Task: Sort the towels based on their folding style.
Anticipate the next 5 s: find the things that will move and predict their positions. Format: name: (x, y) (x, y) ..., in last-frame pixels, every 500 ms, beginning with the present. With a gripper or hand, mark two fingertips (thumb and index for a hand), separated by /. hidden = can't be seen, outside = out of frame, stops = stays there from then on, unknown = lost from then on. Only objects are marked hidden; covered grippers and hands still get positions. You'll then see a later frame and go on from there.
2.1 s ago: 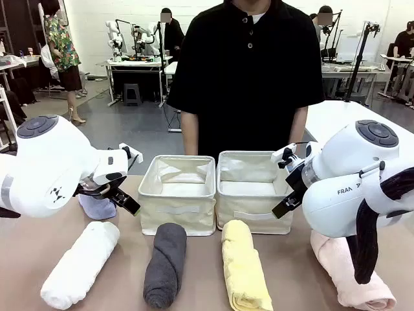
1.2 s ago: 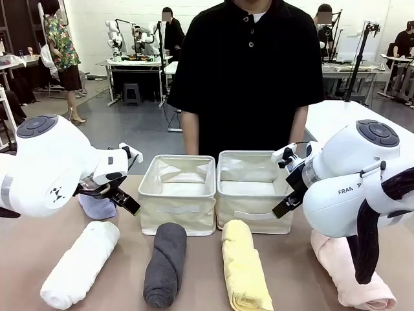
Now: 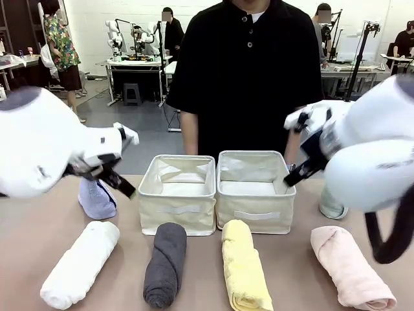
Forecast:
white rolled towel: (80, 265) (80, 265) (80, 265) (80, 265) (80, 265) (80, 265) (80, 265) (81, 266) (82, 248) (144, 197) (241, 159)
hand on the left: outside outside outside outside outside outside (200, 130)/(201, 139) (128, 220)/(100, 227) (109, 238)/(62, 243) (158, 181)/(133, 190) (239, 146)/(252, 157)
robot's left gripper: (134, 200)/(114, 186) (108, 124)/(83, 105) (105, 119)/(79, 100) (91, 124)/(80, 117) outside/(16, 103) outside outside outside outside outside outside
robot's right gripper: (307, 174)/(284, 189) (353, 125)/(322, 147) (355, 126)/(323, 148) (382, 127)/(373, 132) outside outside outside outside stops

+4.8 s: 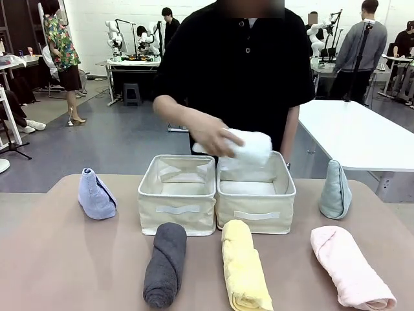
white rolled towel: (235, 146) (251, 177) stops
blue triangle-folded towel: (96, 196) (96, 196) (96, 196) (96, 196) (96, 196) (96, 196) (96, 196) (96, 196) (96, 197) (95, 197) (64, 187)
hand on the left: (230, 130)/(243, 144) (252, 168)/(265, 178) (248, 170)/(263, 183) outside outside outside outside outside outside outside outside
robot's left gripper: outside (27, 141)/(27, 138) (89, 149)/(69, 142) (85, 170)/(61, 159) (84, 165)/(61, 154) (92, 181)/(59, 182) (111, 178)/(80, 183) (106, 185)/(89, 186) (100, 186)/(94, 187) (99, 187)/(93, 187) (68, 182)/(62, 181)

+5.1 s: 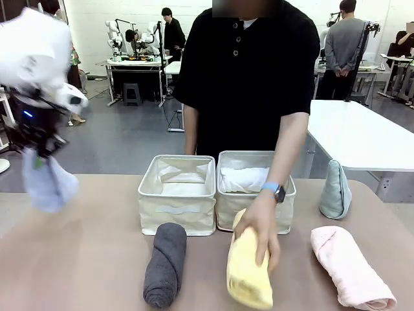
yellow rolled towel: (248, 261) (251, 163) (254, 185) (253, 189) stops
blue triangle-folded towel: (48, 182) (18, 153) (13, 158) (39, 143) (83, 125) (98, 129) (113, 134) (117, 133) (95, 128) (35, 118) (7, 131)
hand on the left: outside outside outside outside outside outside outside outside outside (206, 209)/(192, 225) (188, 243)/(157, 263)
hand on the right: (236, 236)/(259, 264) (259, 147)/(266, 165) (250, 176)/(238, 185) (252, 163)/(242, 173) (256, 136)/(251, 143) outside outside outside outside outside outside
robot's left gripper: (46, 172)/(40, 170) outside outside outside (64, 105)/(65, 100) (92, 104)/(96, 100) (84, 105)/(88, 101) (86, 106)/(89, 102) (101, 106)/(104, 102) (36, 84)/(42, 80) outside

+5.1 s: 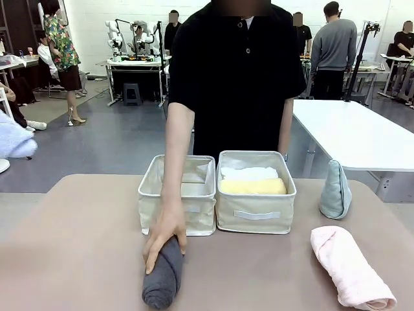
dark gray rolled towel: (164, 267) (220, 170) hidden hidden hidden hidden hidden hidden hidden hidden hidden
blue triangle-folded towel: (3, 134) (4, 133) (79, 129) (140, 127) (146, 133) (152, 140) (170, 160) (171, 167) (172, 180) (169, 190) (167, 190)
hand on the left: (184, 252)/(148, 273) (217, 152)/(217, 166) (234, 173)/(240, 182) (243, 182)/(254, 188) (224, 145)/(228, 153) outside outside outside outside outside outside
robot's left gripper: outside outside (15, 76)/(20, 72) (120, 100)/(123, 97) (125, 108)/(128, 105) (129, 112)/(132, 109) (152, 136)/(154, 133) (154, 141)/(156, 139) (159, 161)/(161, 158) (157, 184)/(159, 182) (152, 192)/(158, 186)

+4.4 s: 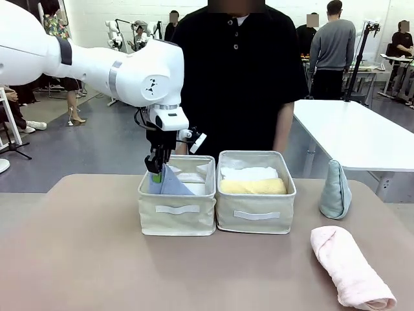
pink rolled towel: (351, 269) (351, 269) (351, 269) (351, 268) (353, 267) (338, 254) (301, 222) (263, 189) (256, 183) stops
hand on the right: outside outside (310, 196)/(332, 209) (316, 217)/(350, 231) (323, 244)/(371, 258) (313, 246)/(364, 261) (277, 211)/(314, 228) (241, 177)/(263, 195) outside outside outside
robot's left gripper: (158, 181)/(160, 179) (150, 192)/(161, 181) (149, 188)/(160, 177) (147, 175)/(162, 161) (108, 122)/(123, 104) (59, 123)/(70, 106) (59, 123)/(70, 106) (59, 122)/(70, 106) (59, 122)/(70, 106) (31, 90)/(50, 74) outside/(13, 90)

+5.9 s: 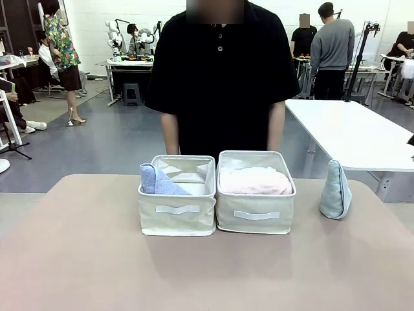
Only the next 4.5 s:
robot's right gripper: outside (406, 146)/(408, 162) (406, 145)/(409, 162) (406, 145)/(409, 162) (384, 140)/(364, 145) (373, 151)/(339, 144) (367, 155)/(333, 145) (370, 155)/(336, 145) (356, 166)/(323, 159) (349, 179)/(316, 175)

